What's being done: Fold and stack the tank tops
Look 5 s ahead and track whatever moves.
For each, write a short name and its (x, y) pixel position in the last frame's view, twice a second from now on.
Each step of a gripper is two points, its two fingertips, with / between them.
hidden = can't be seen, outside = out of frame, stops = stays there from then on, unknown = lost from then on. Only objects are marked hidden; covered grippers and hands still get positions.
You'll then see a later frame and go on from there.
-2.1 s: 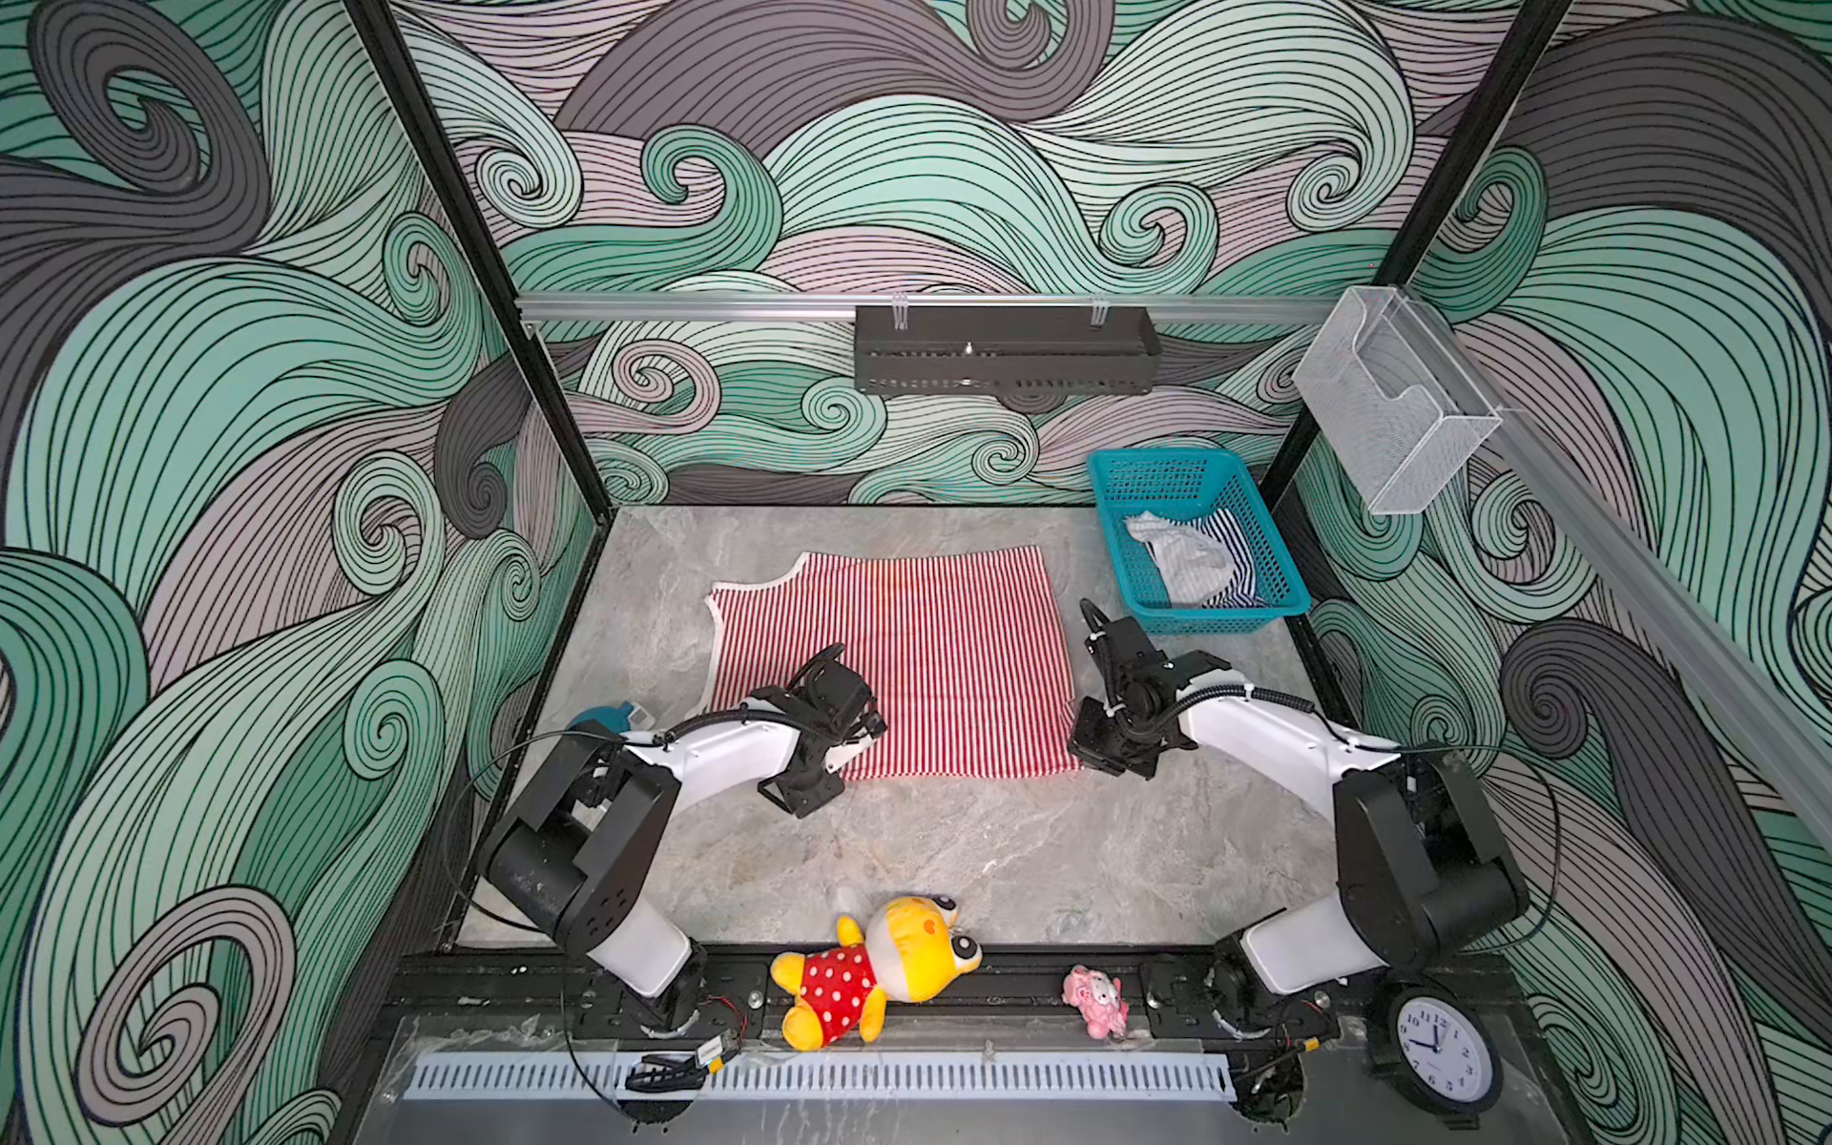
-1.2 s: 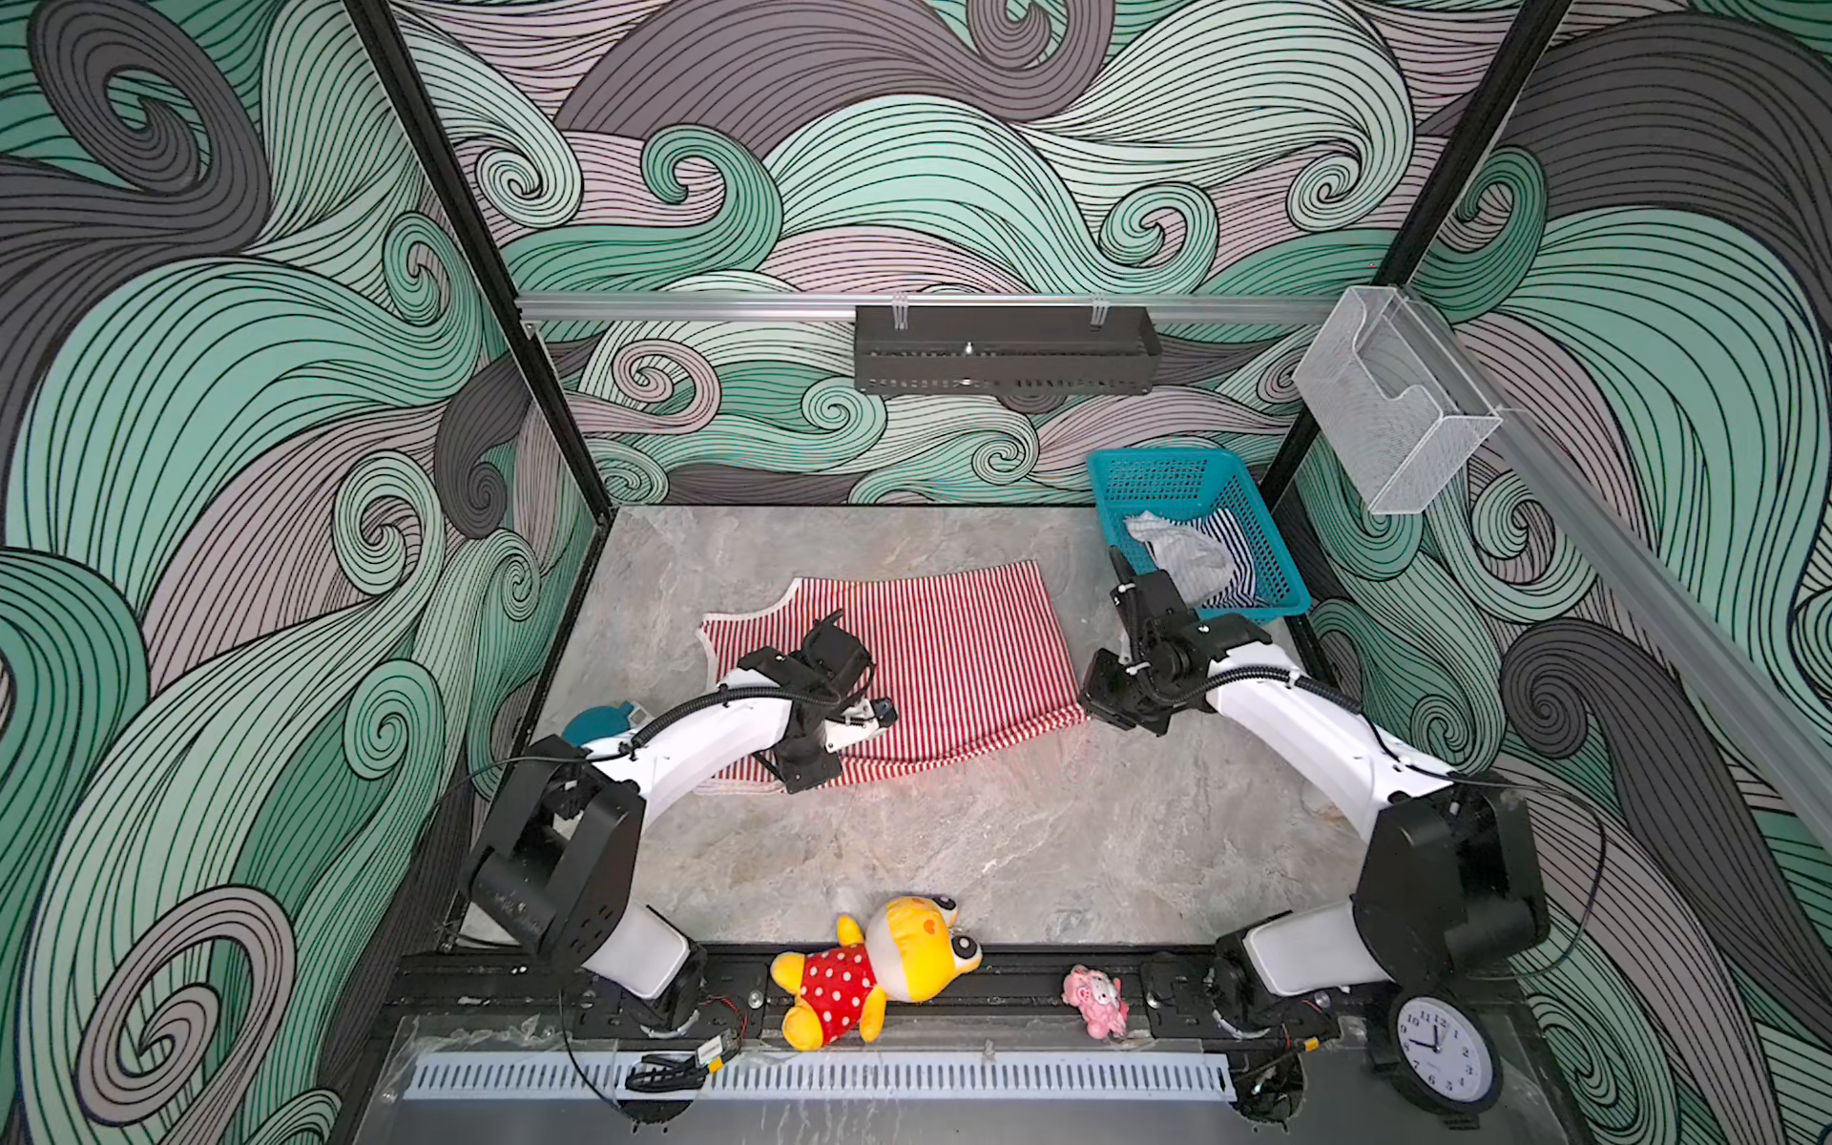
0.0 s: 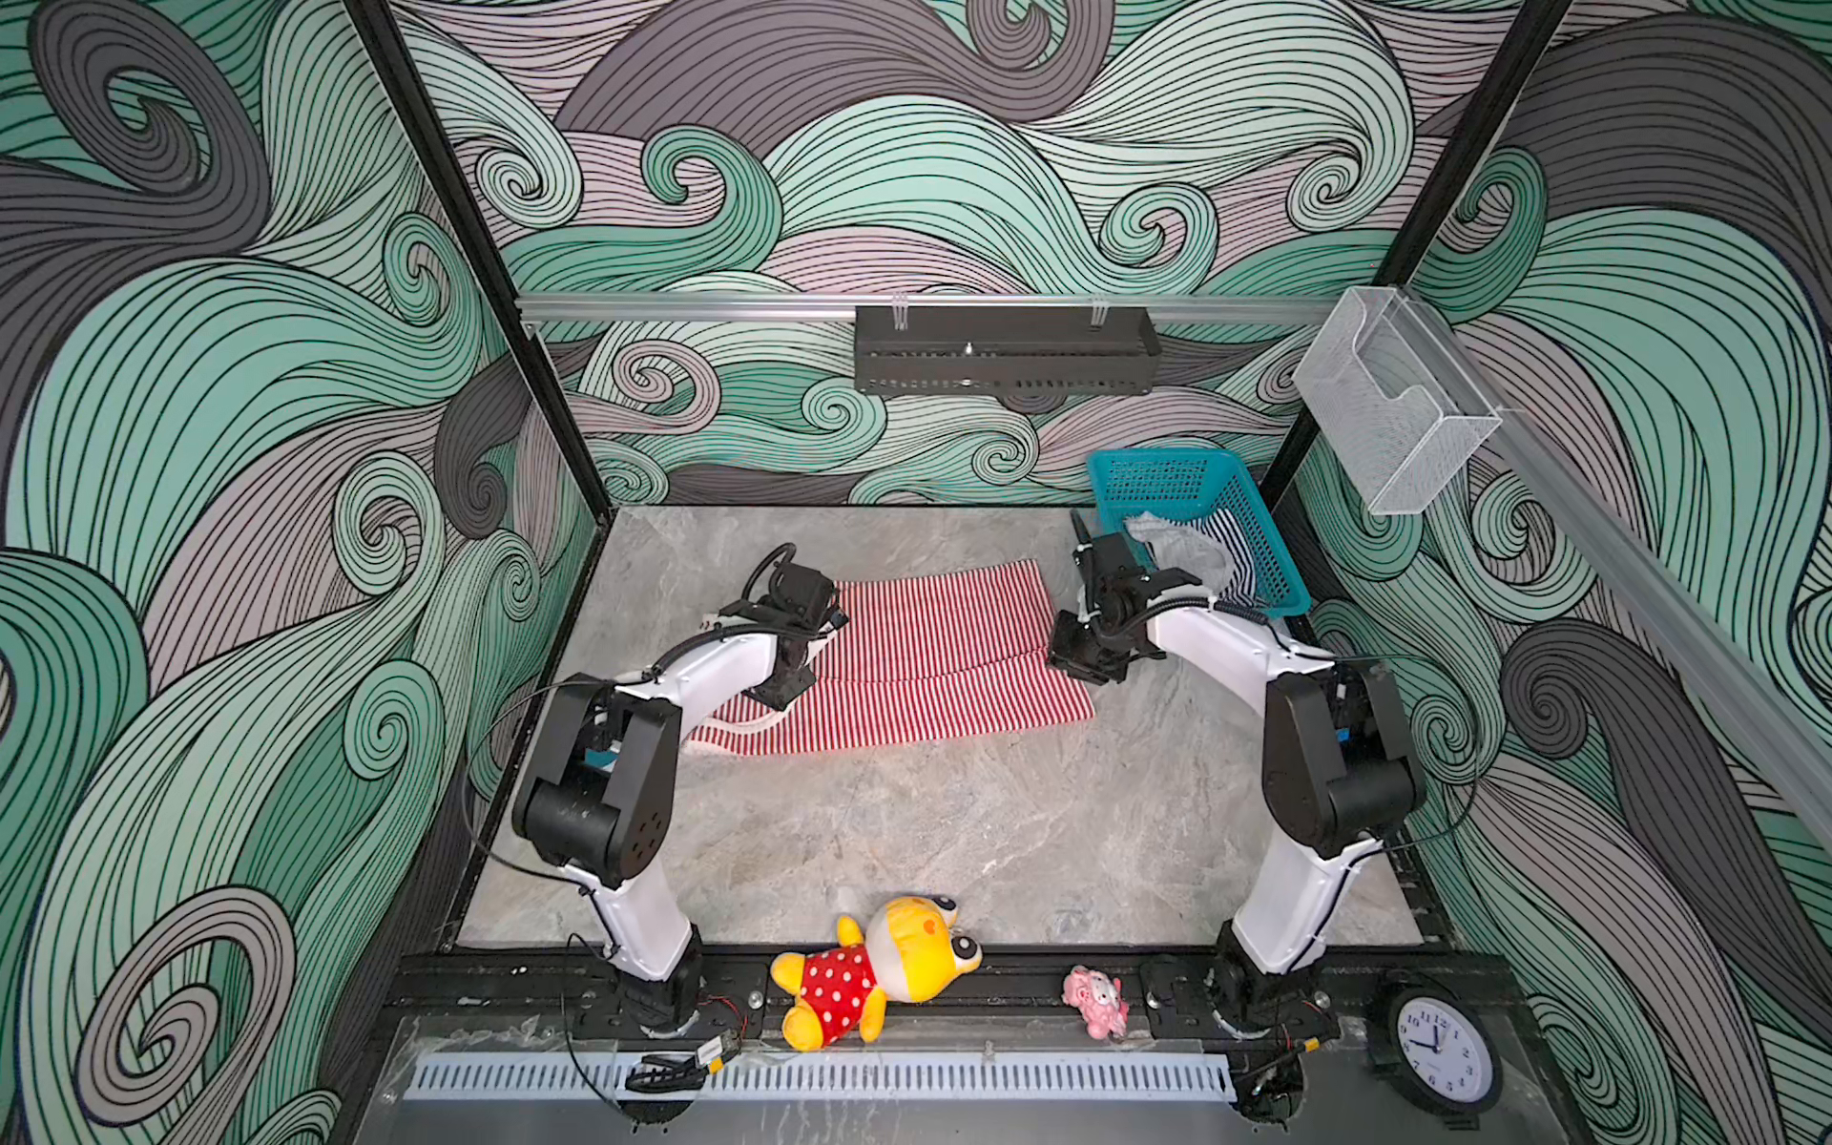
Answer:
red and white striped tank top: (899, 661) (899, 661) (900, 693) (893, 724) stops
robot's left gripper: (759, 666)/(772, 683) (735, 737)/(747, 752) (718, 759)/(728, 773) (707, 777)/(719, 793) (762, 648)/(780, 661) (790, 635)/(808, 646) (789, 636)/(807, 646) (790, 638)/(807, 648) (795, 628)/(813, 637) (786, 624)/(803, 633) (798, 633)/(813, 641)
robot's right gripper: (1046, 664)/(1066, 673) (1040, 707)/(1059, 713) (1047, 769)/(1069, 775) (1043, 783)/(1077, 793) (1040, 630)/(1071, 642) (1035, 611)/(1058, 617) (1038, 611)/(1056, 615) (1043, 620)/(1047, 620) stops

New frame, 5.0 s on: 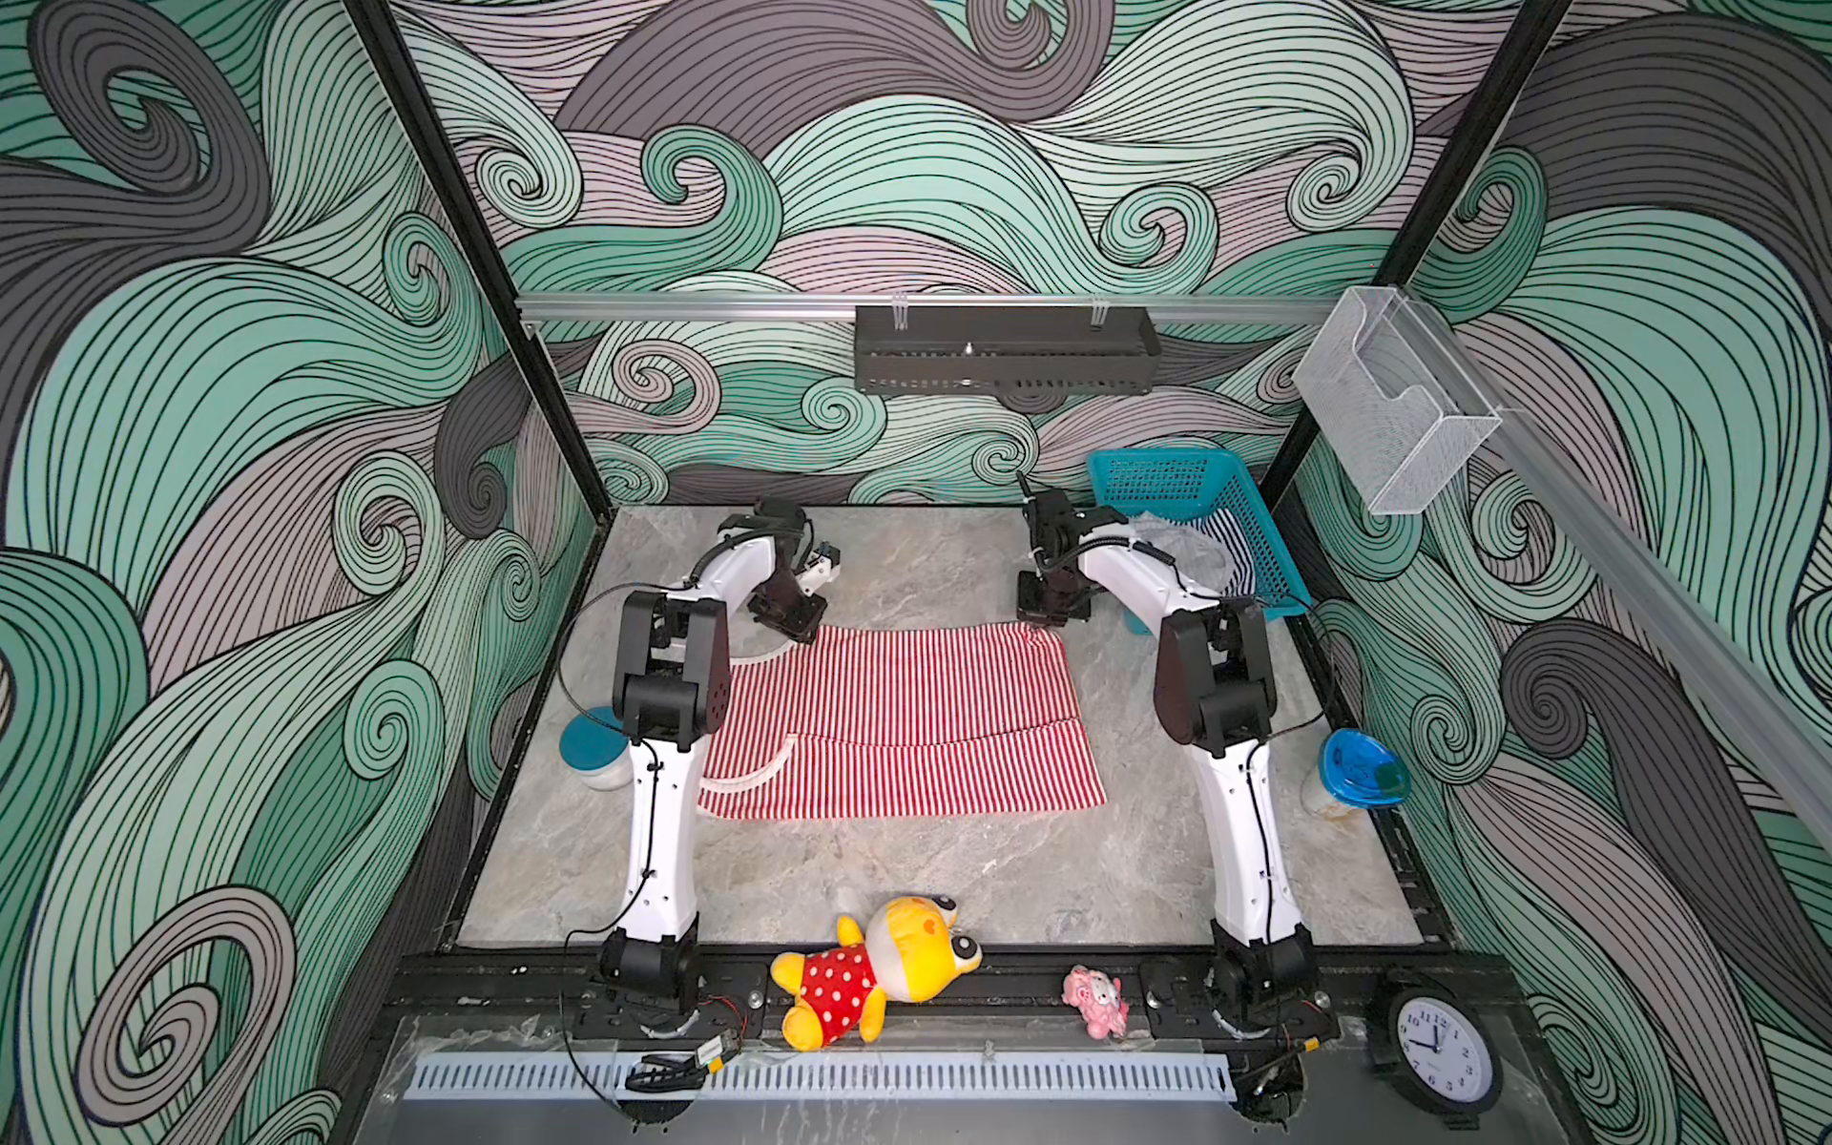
robot's left gripper: (798, 633)/(814, 641) (798, 625)/(810, 631) (803, 625)/(803, 626) (791, 625)/(792, 626) (785, 664)/(786, 664) (792, 716)/(793, 716) (786, 725)/(787, 726) (763, 708)/(776, 715) (734, 687)/(746, 693) (695, 713)/(707, 718) (690, 702)/(696, 704)
robot's right gripper: (1037, 624)/(1038, 624) (1037, 624)/(1038, 624) (1040, 624)/(1041, 624) (1060, 622)/(1061, 622) (1065, 649)/(1066, 649) (1073, 686)/(1073, 686) (1069, 702)/(1082, 705) (1050, 672)/(1063, 676) (1025, 709)/(1033, 711) (1036, 729)/(1042, 731) (1038, 733)/(1045, 735)

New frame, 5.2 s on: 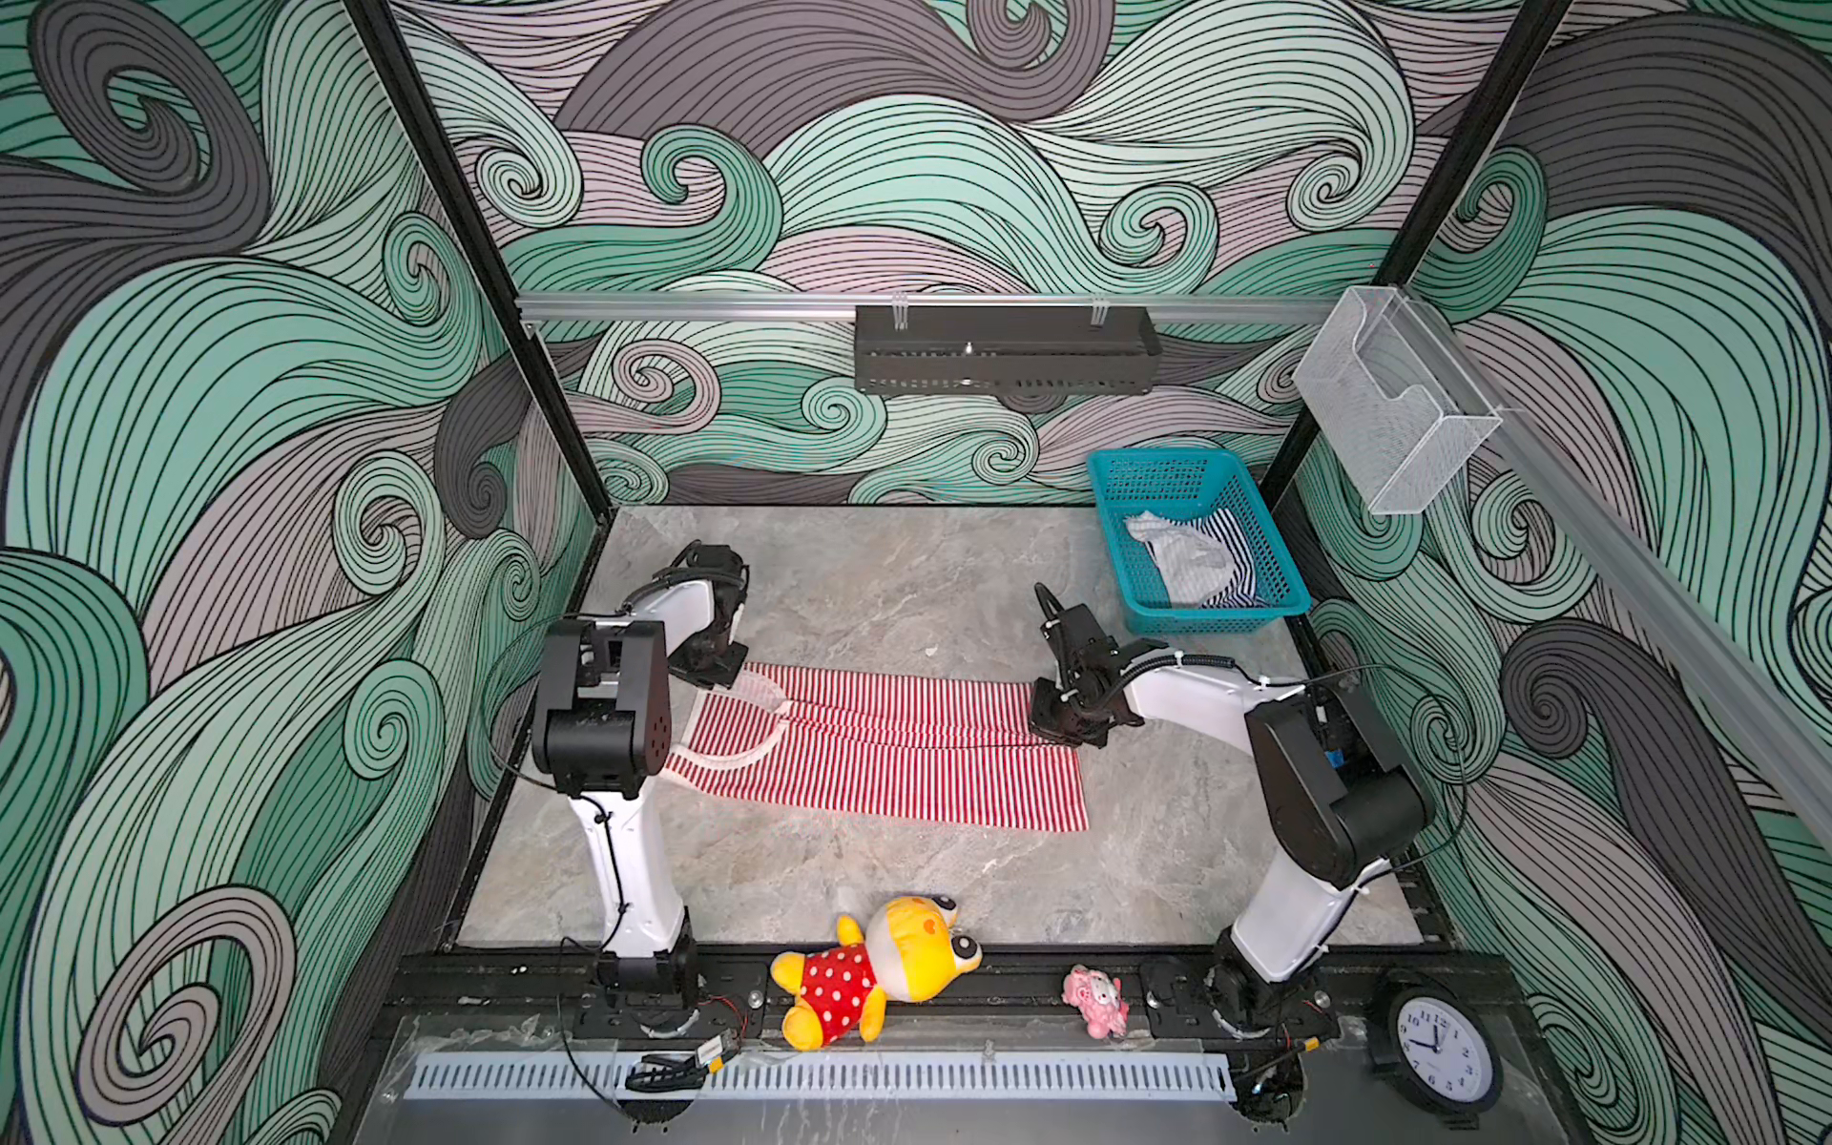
red and white striped tank top: (882, 747) (894, 726) (905, 710) (905, 710) (921, 696) stops
robot's left gripper: (697, 683)/(702, 685) (766, 591)/(768, 593) (764, 633)/(769, 636) (808, 712)/(813, 715) (825, 658)/(831, 662) (849, 597)/(855, 602) (831, 607)/(843, 616) (814, 700)/(834, 721) (831, 732)/(849, 755) (845, 777)/(860, 804) (854, 813)/(866, 844)
robot's right gripper: (1039, 733)/(1045, 735) (1035, 726)/(1048, 731) (1021, 699)/(1036, 703) (1020, 698)/(1033, 700) (1023, 730)/(1037, 732) (979, 791)/(993, 793) (950, 774)/(1000, 780) (980, 797)/(1019, 817) (987, 812)/(1009, 827) (994, 823)/(998, 825) (994, 816)/(995, 817)

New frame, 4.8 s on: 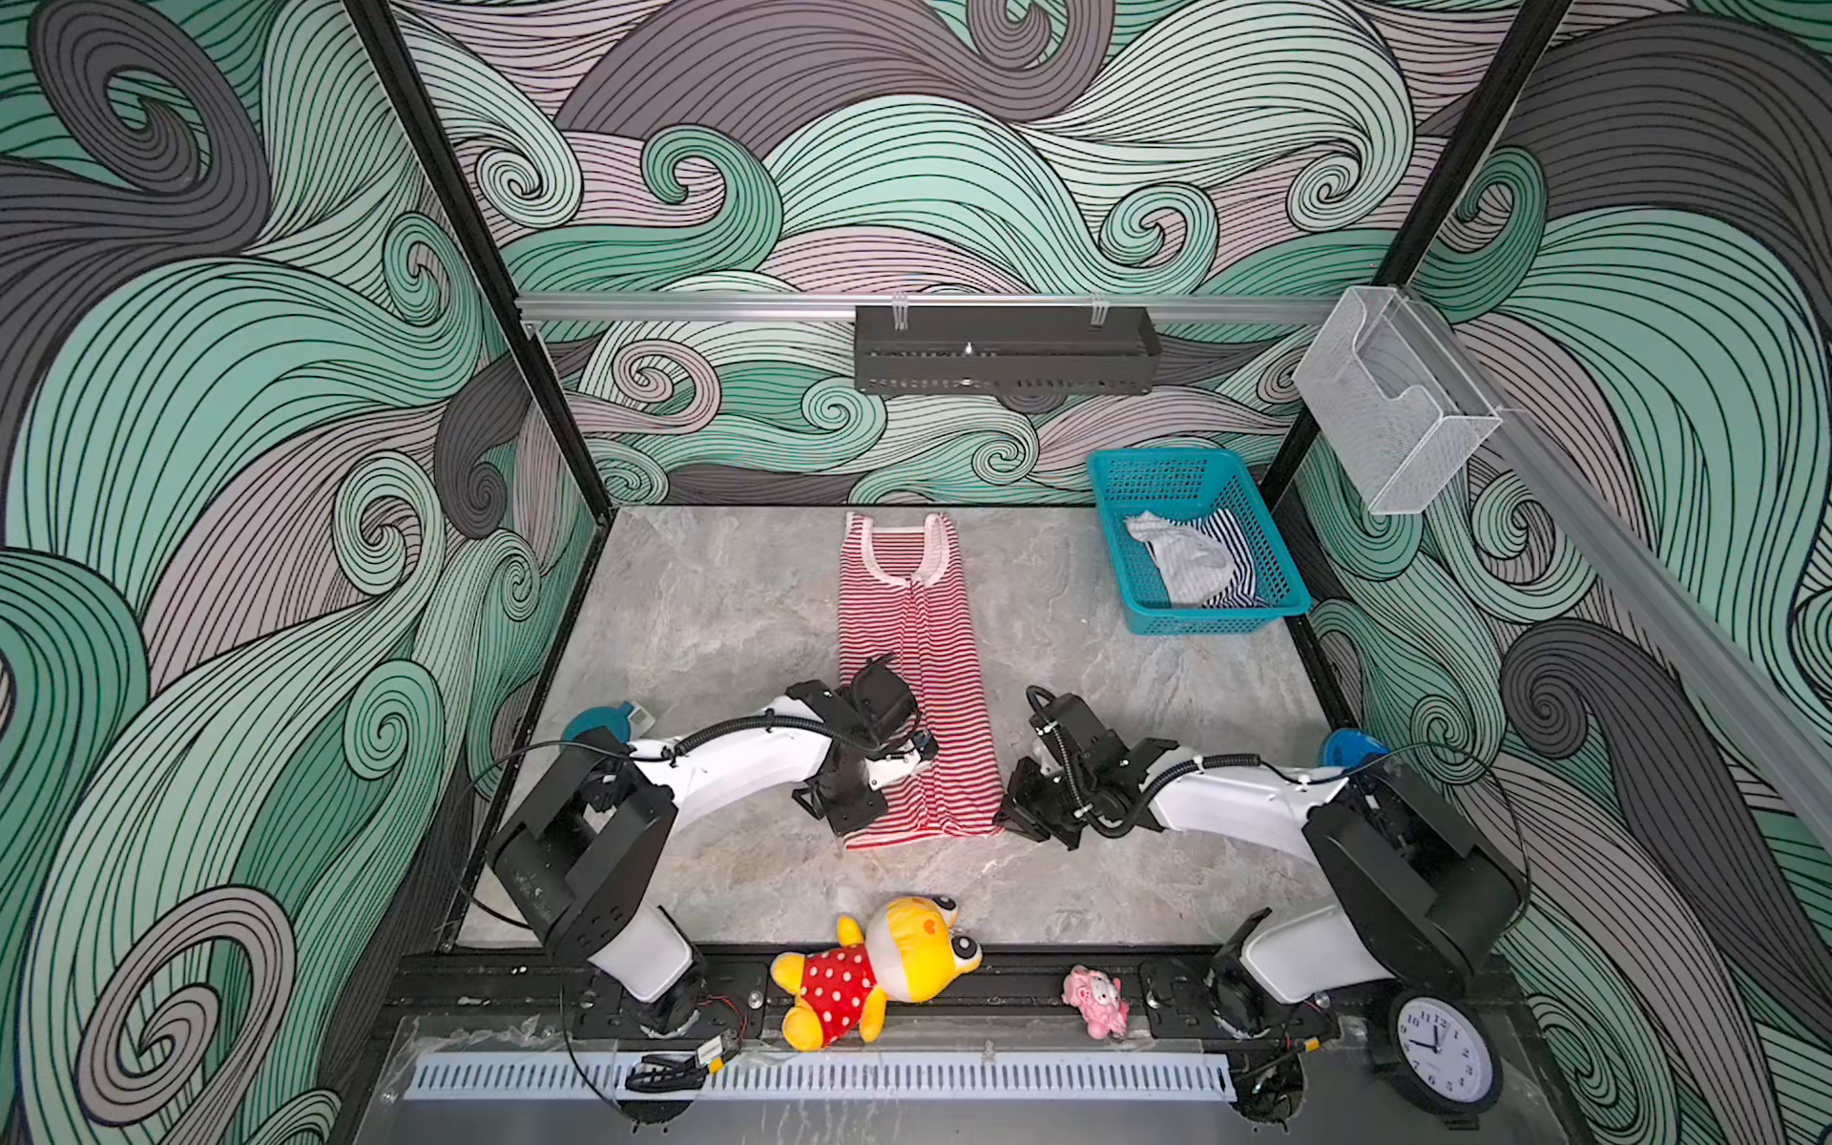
red and white striped tank top: (913, 684) (913, 684) (913, 685) (910, 687) (908, 671) (913, 657) (917, 647) stops
robot's left gripper: (849, 797)/(862, 825) (853, 830)/(862, 858) (853, 838)/(854, 841) (859, 852)/(859, 853) (873, 774)/(873, 774) (855, 658)/(856, 659) (849, 633)/(850, 633) (840, 614)/(846, 622) (833, 605)/(842, 614) (868, 638)/(873, 643) (873, 619)/(879, 623)
robot's right gripper: (996, 822)/(997, 822) (992, 811)/(993, 811) (994, 811)/(995, 812) (1001, 798)/(1002, 799) (998, 745)/(999, 746) (961, 636)/(962, 637) (955, 600)/(955, 600) (946, 581)/(961, 598) (947, 595)/(948, 596) (917, 626)/(918, 626) (931, 605)/(932, 606)

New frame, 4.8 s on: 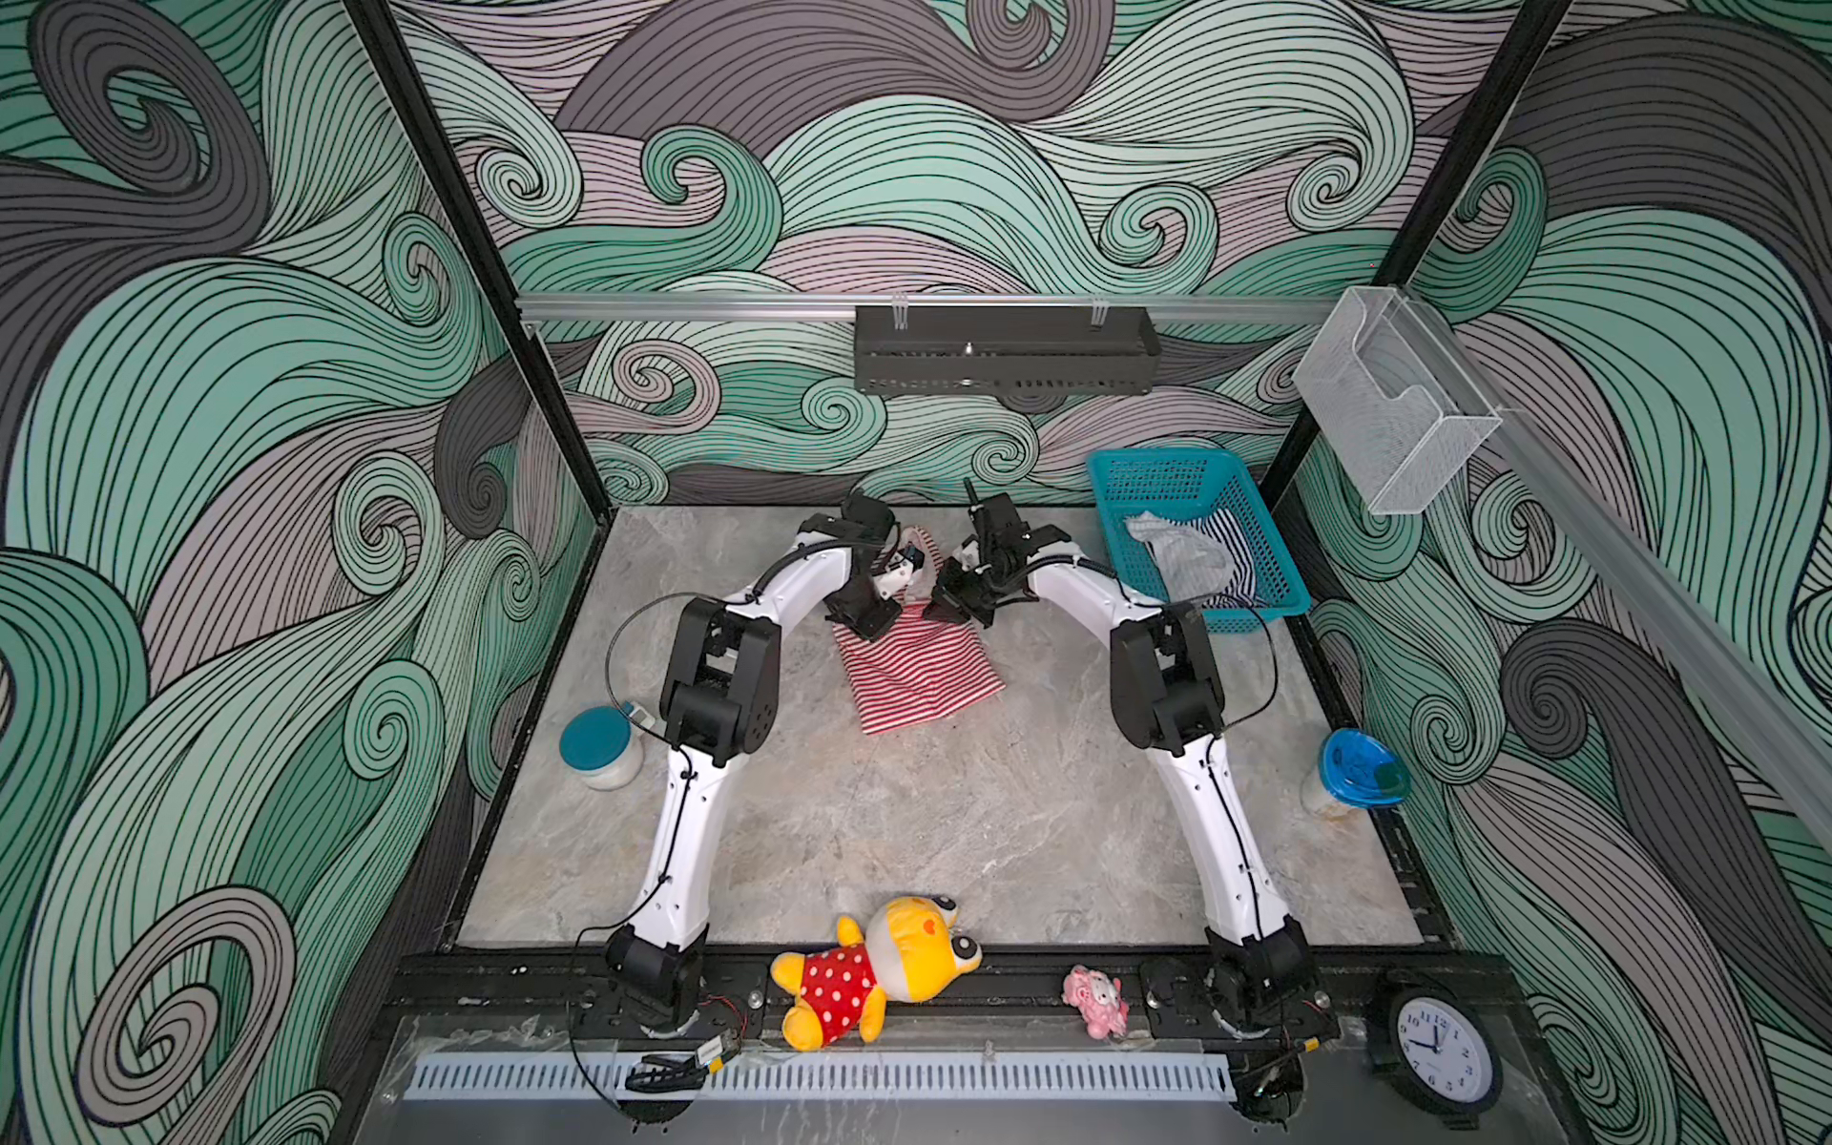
red and white striped tank top: (910, 635) (910, 635) (905, 635) (902, 635) (902, 635) (902, 635) (902, 635) (904, 635) (910, 661) (961, 702) (984, 708)
robot's left gripper: (876, 631)/(881, 635) (864, 623)/(869, 626) (839, 623)/(846, 628) (825, 647)/(842, 661) (845, 708)/(861, 725) (847, 722)/(863, 740) (857, 722)/(870, 742) (863, 728)/(864, 730) (884, 768)/(884, 769) (933, 816)/(933, 816) (945, 705)/(946, 706)
robot's right gripper: (925, 613)/(926, 614) (937, 602)/(937, 603) (950, 604)/(966, 614) (959, 679)/(991, 694) (974, 686)/(995, 704) (978, 691)/(980, 693) (978, 692)/(979, 693) (981, 694)/(982, 694) (999, 706)/(999, 707) (1061, 737)/(1062, 738) (1047, 653)/(1047, 654)

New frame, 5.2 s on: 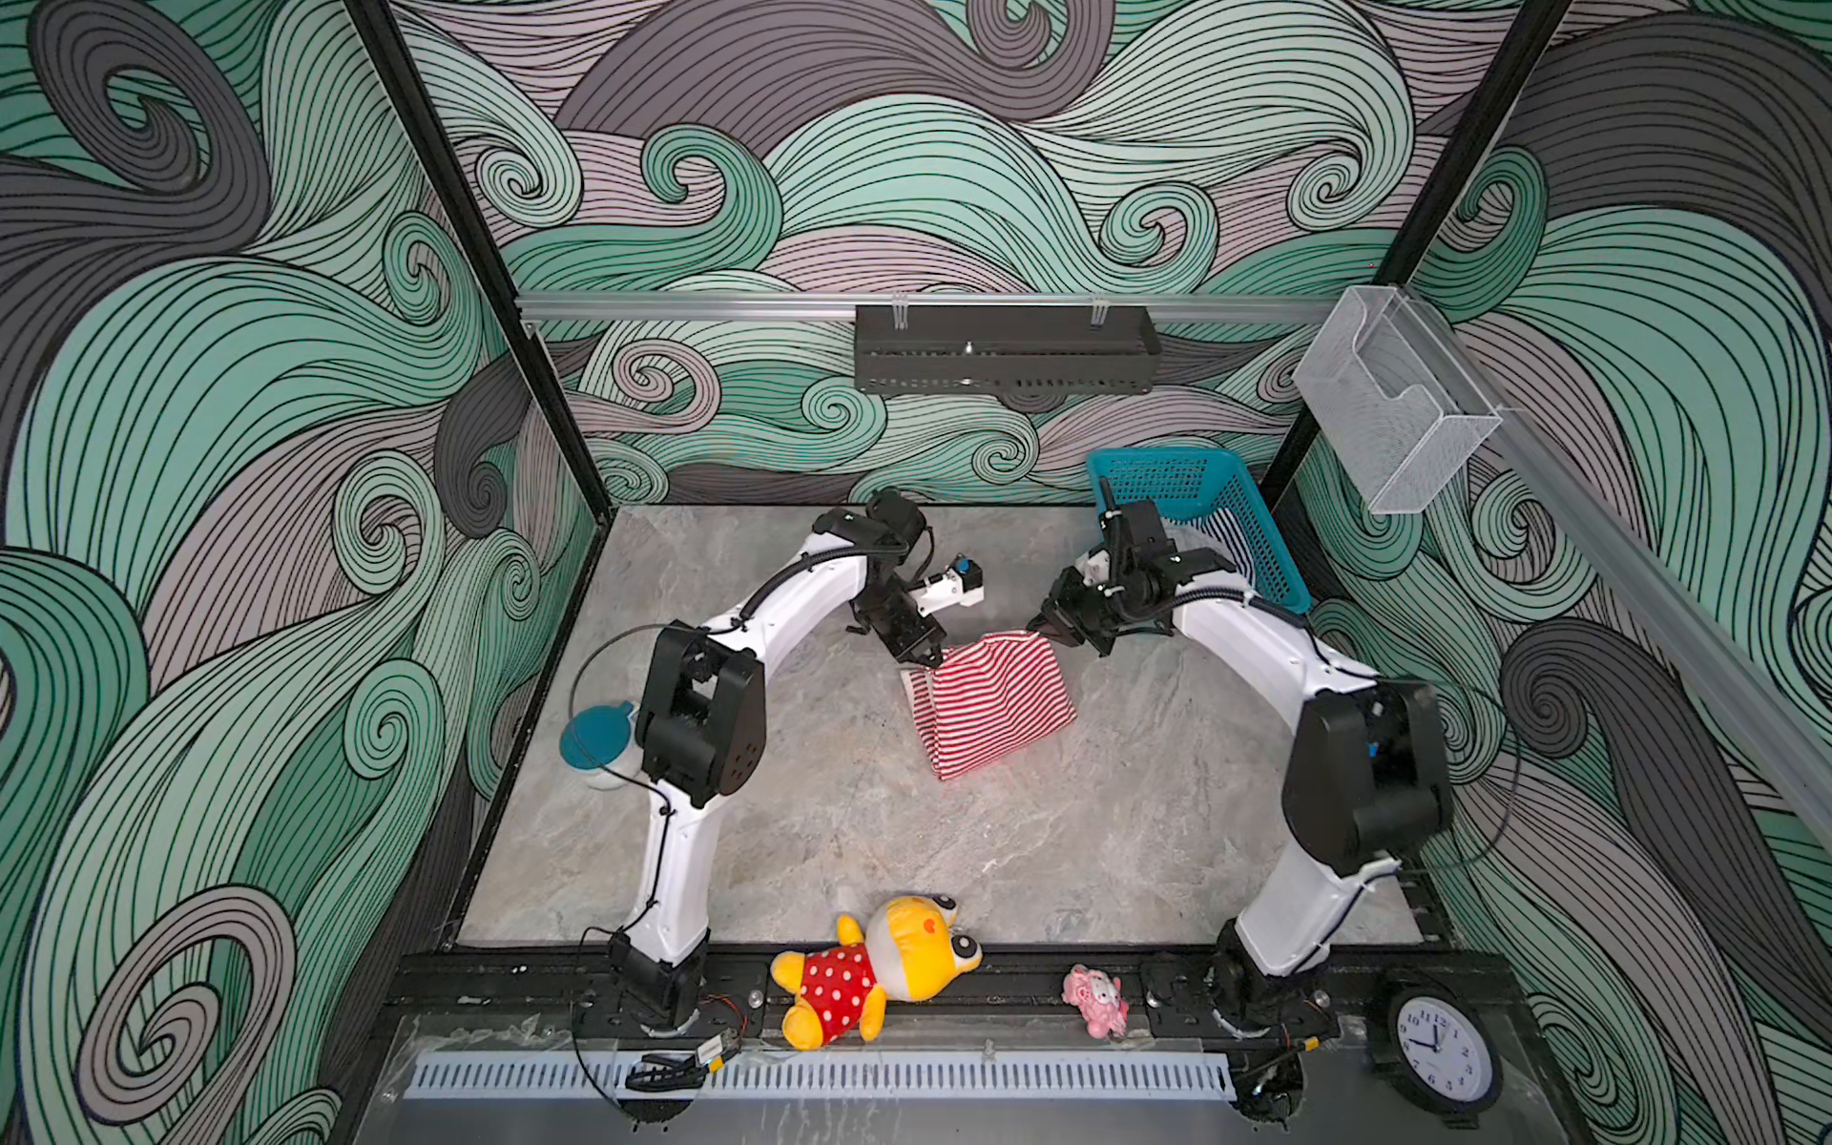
red and white striped tank top: (985, 701) (982, 693) (979, 693) (977, 692) (975, 691) (973, 690) (971, 692) (959, 695) (902, 708) (882, 713) (870, 698)
robot's left gripper: (937, 663)/(938, 663) (911, 658)/(911, 658) (884, 657)/(893, 664) (925, 659)/(933, 667) (912, 700)/(920, 707) (866, 672)/(875, 678) (869, 675)/(878, 681) (887, 712)/(900, 720) (831, 688)/(847, 694) (832, 739)/(846, 744) (815, 718)/(828, 724)
robot's right gripper: (1030, 627)/(1031, 628) (1011, 620)/(1018, 626) (1009, 620)/(1027, 633) (993, 635)/(993, 635) (993, 624)/(995, 625) (1015, 602)/(1032, 612) (1019, 678)/(1030, 684) (1006, 695)/(1018, 701) (936, 700)/(948, 705) (935, 692)/(953, 703) (992, 660)/(1010, 674)

